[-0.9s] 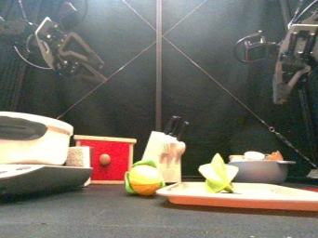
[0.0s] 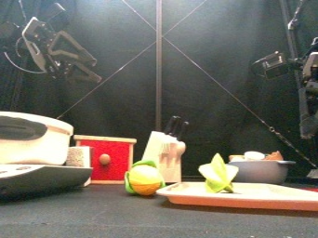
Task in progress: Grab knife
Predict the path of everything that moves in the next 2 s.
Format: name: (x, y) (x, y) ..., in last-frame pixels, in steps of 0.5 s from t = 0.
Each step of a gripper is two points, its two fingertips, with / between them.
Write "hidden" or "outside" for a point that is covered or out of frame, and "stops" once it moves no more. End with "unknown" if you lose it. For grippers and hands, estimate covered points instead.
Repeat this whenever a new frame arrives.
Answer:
left gripper: (95, 63)/(100, 80) (92, 72)/(98, 89) (91, 75)/(98, 92) stops
right gripper: (308, 139)/(303, 137) (314, 158)/(309, 155) outside outside outside

